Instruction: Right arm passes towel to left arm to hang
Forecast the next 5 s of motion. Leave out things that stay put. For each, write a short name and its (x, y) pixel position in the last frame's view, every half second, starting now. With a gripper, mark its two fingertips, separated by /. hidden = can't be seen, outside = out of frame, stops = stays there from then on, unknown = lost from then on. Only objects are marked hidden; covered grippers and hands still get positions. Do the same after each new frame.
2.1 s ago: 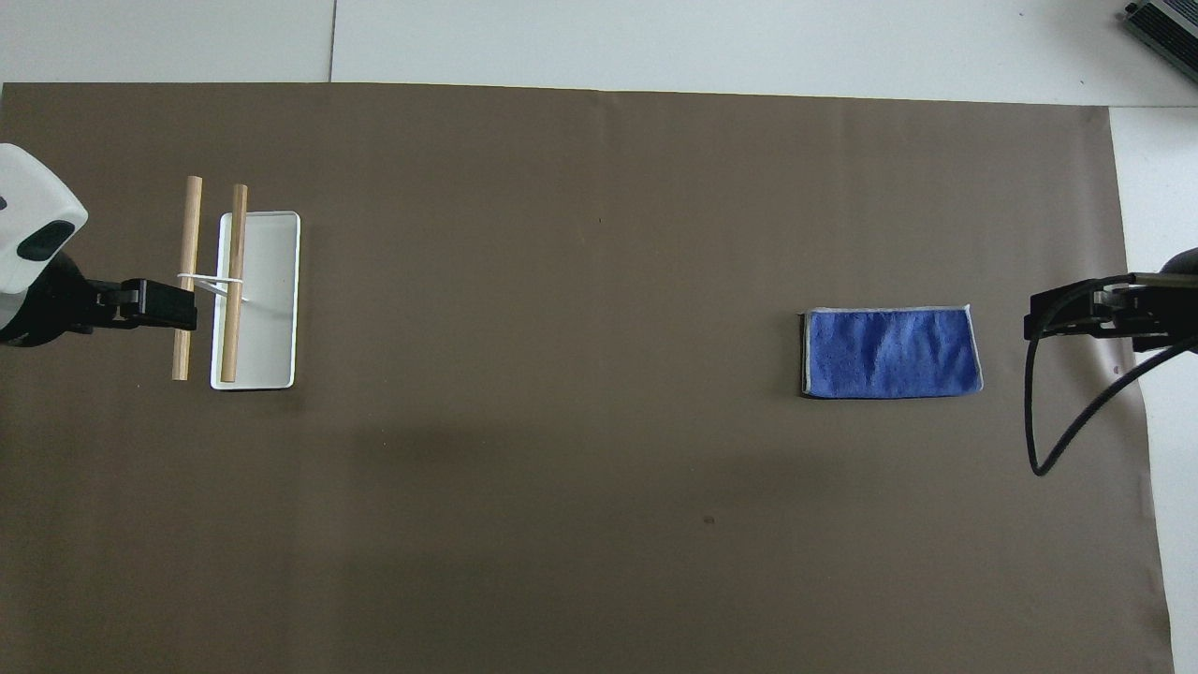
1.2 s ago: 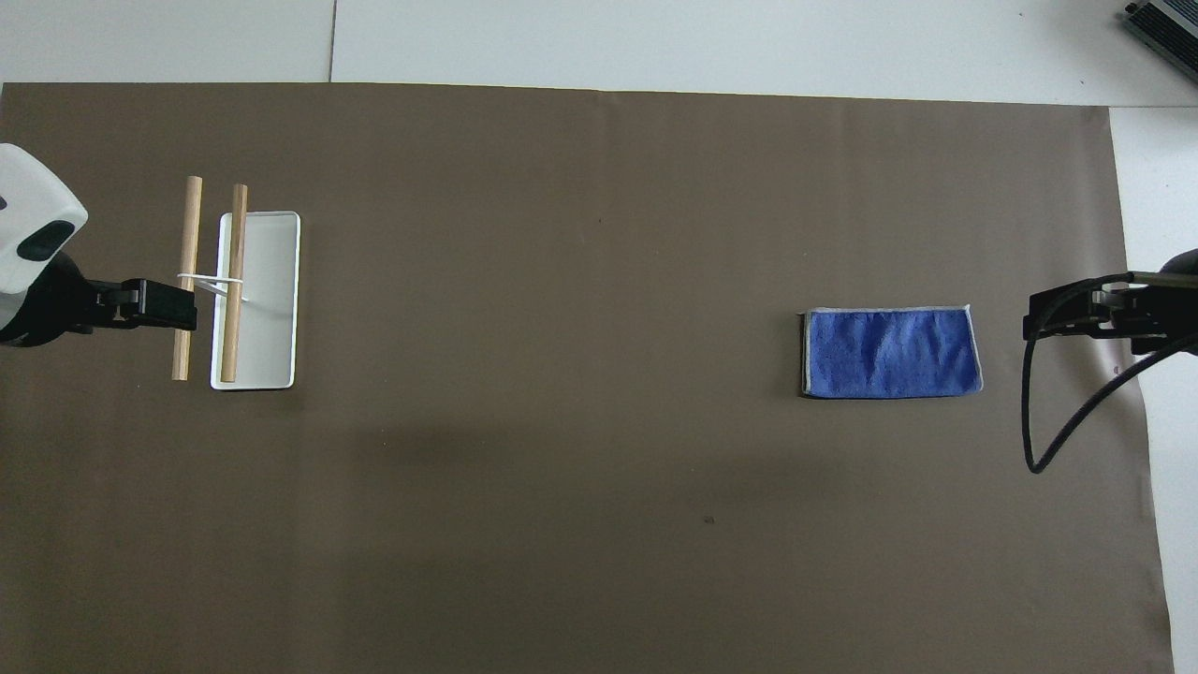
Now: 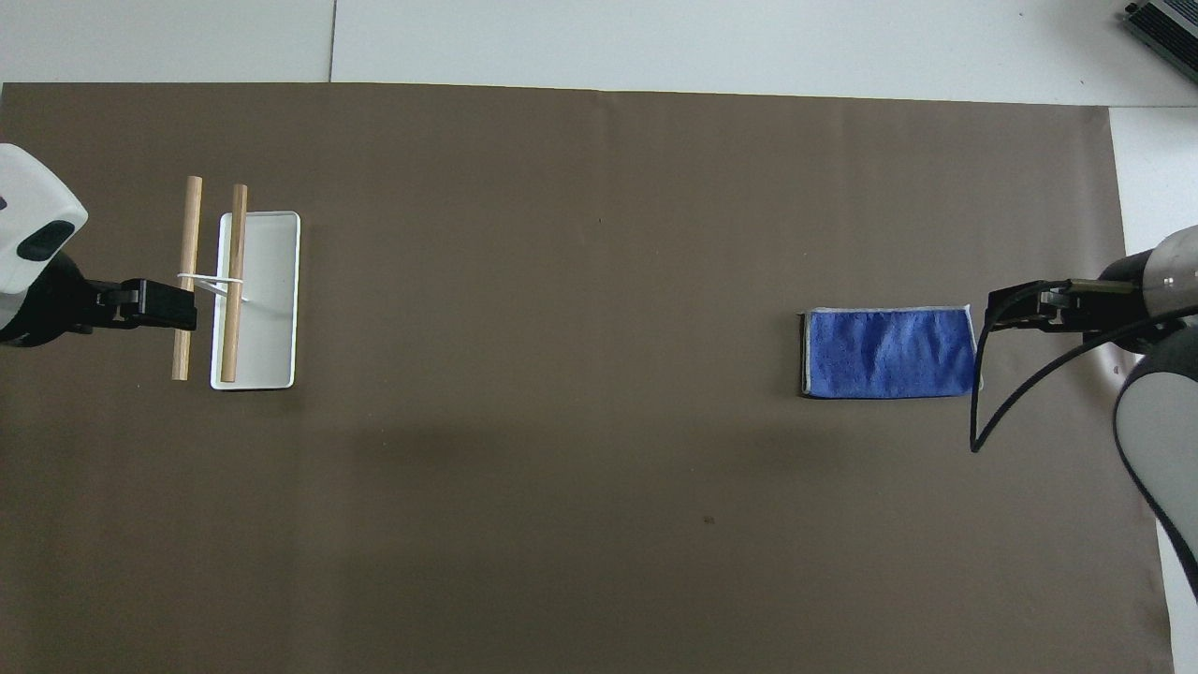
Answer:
blue towel: (891, 352) (891, 352) (891, 352) (891, 352) (889, 349) (880, 340) (839, 311) (782, 277) (683, 258) (577, 247) (519, 238)
robot's left gripper: (185, 319)/(87, 322) (185, 319)/(87, 322) (185, 319)/(87, 322) (185, 319)/(87, 322) (185, 319)/(87, 322) (185, 319)/(87, 322) (185, 319)/(87, 322) (185, 319)/(87, 322) (185, 319)/(87, 322) (185, 320)/(88, 323) (200, 313)/(111, 349)
robot's right gripper: (1078, 331)/(987, 320) (979, 325)/(905, 325) (937, 326)/(873, 333) (932, 337)/(872, 343) (922, 342)/(875, 347) (889, 334)/(887, 334) (863, 304)/(860, 304) (801, 260)/(799, 259) (700, 238)/(698, 236) (608, 222)/(607, 219) (552, 217)/(552, 213)

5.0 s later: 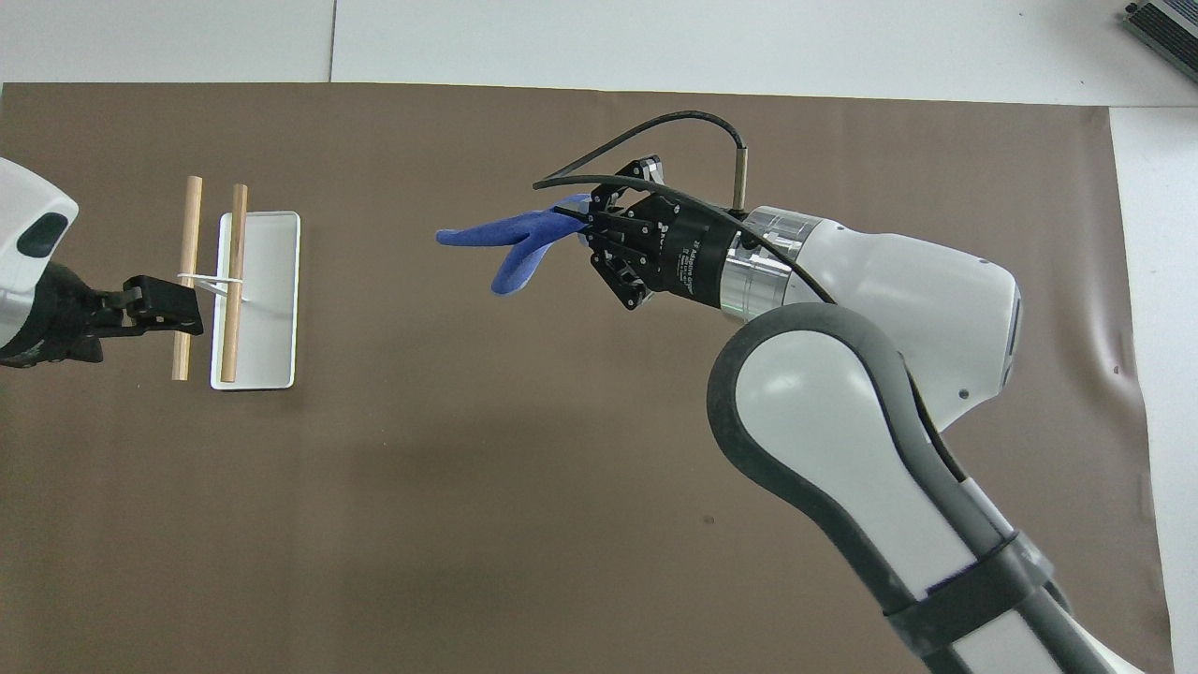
blue towel: (520, 238) (498, 242) (467, 256) (459, 260) (452, 265) (451, 266) (449, 264) (449, 264) (450, 261) (435, 258) (364, 250)
robot's left gripper: (195, 319)/(102, 350) (251, 235)/(213, 319) (344, 217)/(331, 310) (391, 213)/(385, 305) (405, 210)/(403, 300) (420, 228)/(419, 278) (407, 230)/(406, 264) (404, 240)/(403, 252) (399, 246)/(398, 248) (387, 200)/(386, 202) (373, 189)/(373, 191)
robot's right gripper: (555, 216)/(555, 212) (538, 221)/(538, 217) (503, 237)/(503, 233) (499, 239)/(500, 235) (488, 244)/(488, 240) (488, 243)/(488, 239) (488, 243)/(488, 239) (488, 243)/(489, 239) (489, 243)/(489, 239) (524, 255)/(519, 200) (649, 249)/(612, 192)

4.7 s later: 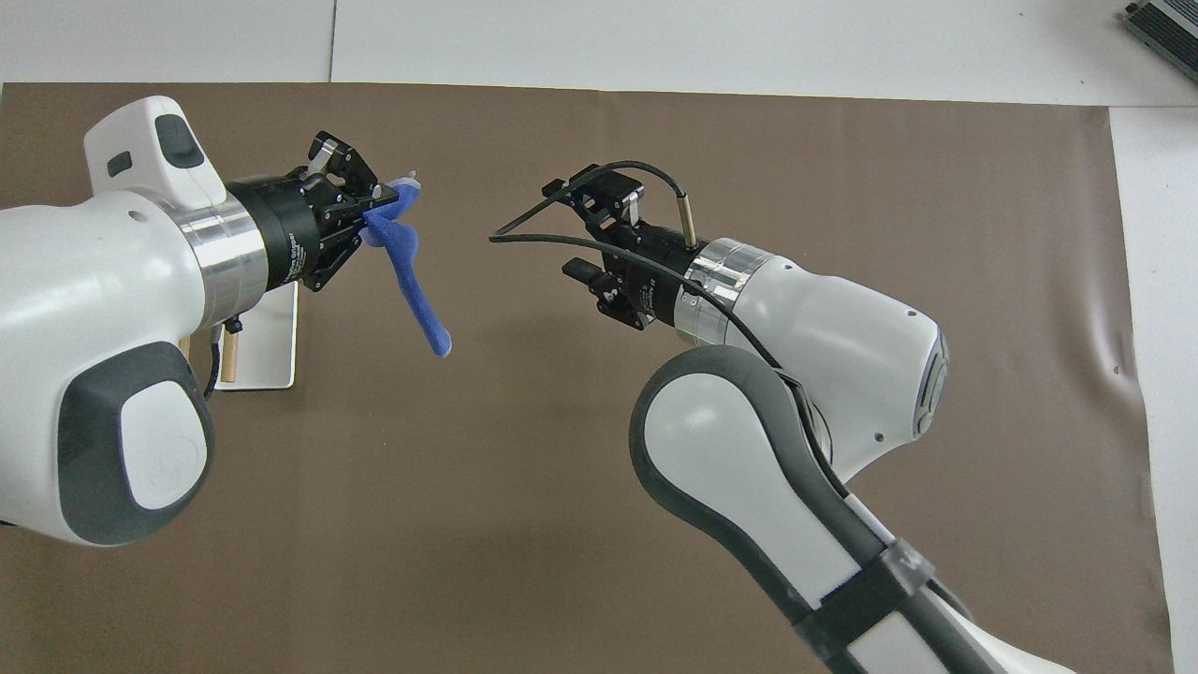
blue towel: (406, 257) (339, 247) (299, 246) (289, 254) (269, 255) (234, 251) (209, 249) (200, 255) (184, 267) (189, 268) (205, 261)
robot's left gripper: (387, 194)/(386, 196) (329, 183)/(328, 185) (261, 192)/(260, 194) (256, 197)/(255, 198) (222, 195)/(221, 196) (169, 186)/(168, 187) (121, 193)/(120, 194) (92, 214)/(90, 215) (91, 258)/(90, 259) (70, 279)/(69, 280) (126, 256)/(124, 257)
robot's right gripper: (567, 260)/(549, 189) (683, 246)/(635, 202) (765, 255)/(696, 243) (896, 246)/(813, 238) (1058, 280)/(958, 264) (1167, 305)/(1058, 293) (1157, 316)/(1052, 303) (1148, 326)/(1044, 313) stops

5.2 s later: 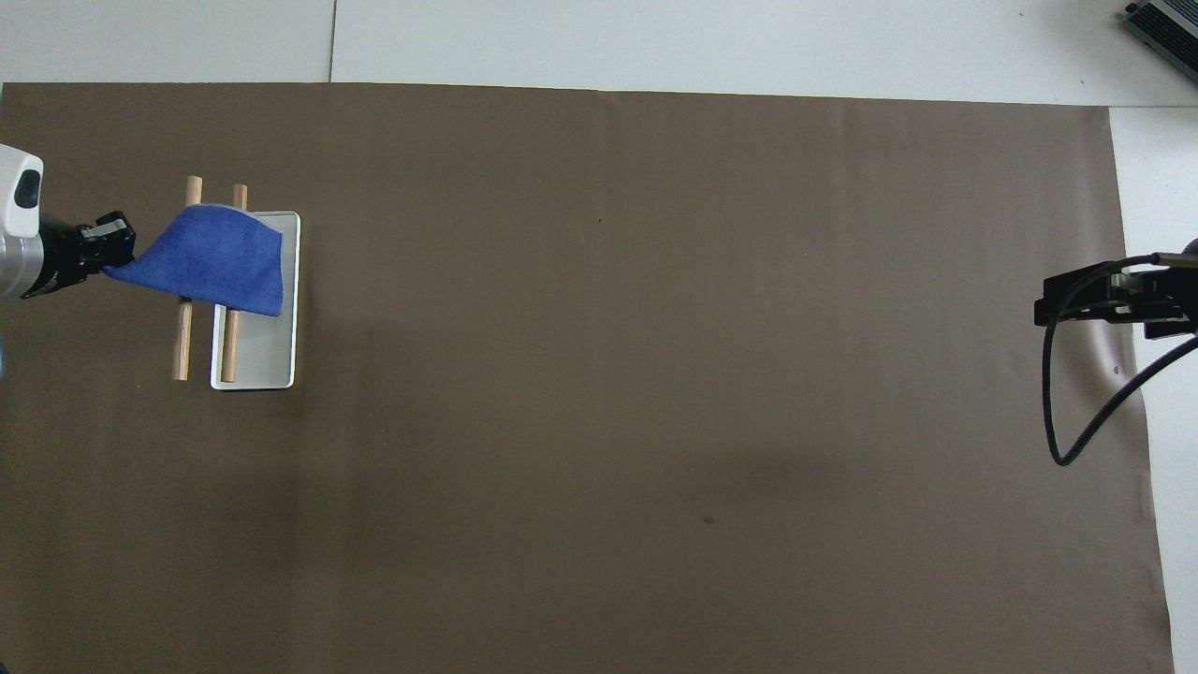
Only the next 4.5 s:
robot's left gripper: (124, 256)/(122, 257) (134, 269)/(133, 270) (138, 274)/(135, 276) (143, 259)/(91, 288) (112, 255)/(59, 277) (133, 284)/(72, 295) (135, 300)/(63, 306) (187, 327)/(94, 330) (192, 314)/(93, 317) (193, 299)/(93, 300)

